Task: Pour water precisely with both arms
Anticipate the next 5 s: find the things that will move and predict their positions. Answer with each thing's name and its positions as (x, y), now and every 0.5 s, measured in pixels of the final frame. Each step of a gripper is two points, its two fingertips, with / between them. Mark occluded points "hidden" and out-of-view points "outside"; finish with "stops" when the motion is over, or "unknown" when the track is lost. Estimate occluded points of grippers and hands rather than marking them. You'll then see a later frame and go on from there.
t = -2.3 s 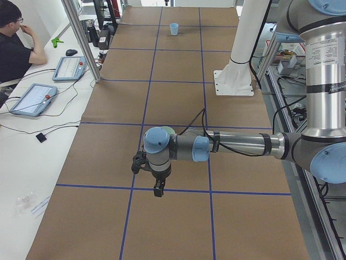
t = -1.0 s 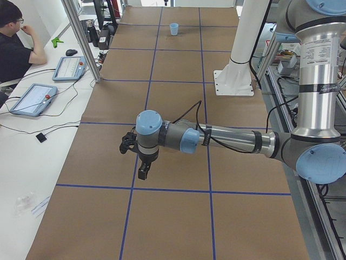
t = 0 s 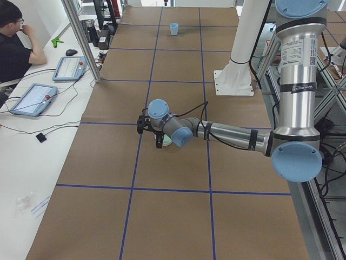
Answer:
light green bowl: (165, 136) (165, 136) (165, 136) (165, 135) (164, 133) hidden (154, 86) (155, 81) (157, 76) stops
robot's left gripper: (160, 146)/(161, 130) (166, 148)/(167, 133) (163, 150)/(164, 136) (163, 147)/(164, 140) (165, 137)/(165, 137) (159, 112)/(159, 111) (157, 83)/(157, 83) (161, 75)/(161, 75) (159, 79)/(159, 79) (160, 81)/(160, 80) (160, 85)/(159, 79)

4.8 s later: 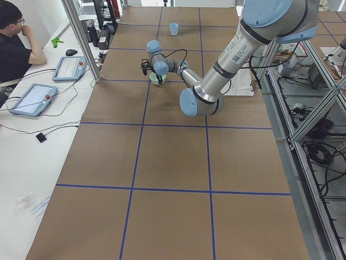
robot's left gripper: (160, 83)/(159, 80) (160, 81)/(157, 72) (157, 71)/(154, 61) (157, 71)/(154, 60) (157, 75)/(153, 64) (157, 76)/(154, 66) (158, 76)/(154, 66) (158, 76)/(155, 66) (158, 77)/(155, 67) (159, 80)/(155, 70) (160, 80)/(157, 70)
robot's right gripper: (166, 7)/(167, 3) (165, 7)/(166, 3) (167, 5)/(168, 2) (174, 4)/outside (179, 5)/(181, 0) (177, 10)/(181, 5) (177, 20)/(181, 14) (177, 24)/(182, 18) (177, 29)/(183, 22) (177, 31)/(182, 25) (175, 32)/(180, 26)

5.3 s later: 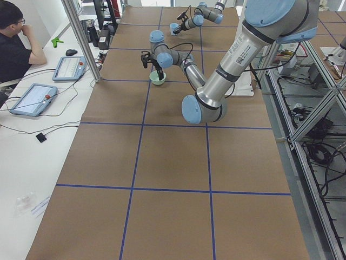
light blue cup: (174, 29) (174, 29) (174, 29) (174, 29) (174, 29) (174, 29) (174, 29) (174, 29) (173, 28) (168, 22) (162, 16)
robot's right gripper: (174, 32)/(180, 27) (174, 32)/(179, 27) (174, 32)/(179, 27) (173, 34)/(179, 28) (173, 33)/(178, 27) (172, 32)/(178, 27) (172, 32)/(178, 26) (172, 32)/(178, 26) (172, 32)/(176, 27) (167, 27)/(171, 22) (161, 20)/(163, 15)

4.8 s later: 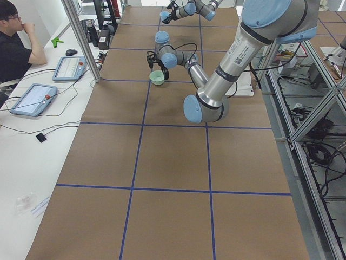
light blue cup: (165, 17) (160, 17) (156, 25) (152, 34) (155, 42) (158, 50) (161, 57) (162, 60) (163, 63) stops
robot's left gripper: (166, 80)/(163, 70) (161, 78)/(159, 68) (156, 84)/(155, 73) (151, 88)/(151, 77) (147, 95)/(148, 84) (144, 99)/(146, 88) (140, 101)/(143, 90) (140, 103)/(144, 92) stops
robot's right gripper: (163, 22)/(167, 17) (160, 21)/(161, 16) (156, 27)/(155, 22) (155, 42)/(152, 37) (158, 52)/(153, 47) (164, 61)/(158, 57) (169, 63)/(164, 59) (170, 64)/(165, 60) (170, 69)/(164, 65) stops

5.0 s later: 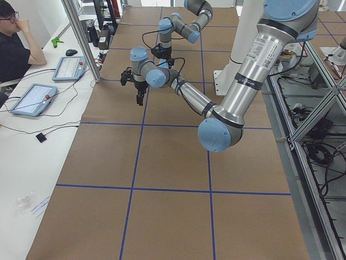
light blue cup: (163, 65) (163, 65) (162, 65) (161, 65) (160, 65) (159, 60) (158, 52) (155, 39) (153, 28) (160, 28) (167, 28)
robot's right gripper: (172, 69)/(166, 64) (171, 68)/(165, 63) (170, 68)/(165, 63) (170, 67)/(165, 61) (169, 68)/(163, 63) (168, 67)/(163, 62) (165, 58)/(161, 53) (157, 46)/(156, 40) (152, 33)/(155, 28) (159, 20)/(163, 15) (165, 25)/(169, 22)

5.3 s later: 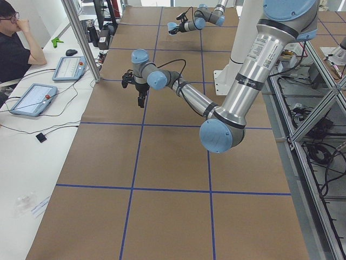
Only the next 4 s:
light blue cup: (172, 28) (174, 32) (176, 37) (177, 39) stops
robot's right gripper: (170, 32)/(174, 28) (175, 40)/(179, 36) (175, 42)/(179, 38) (175, 42)/(179, 38) (175, 42)/(180, 37) (175, 42)/(180, 37) (177, 41)/(182, 35) (179, 41)/(184, 34) (180, 33)/(186, 25)

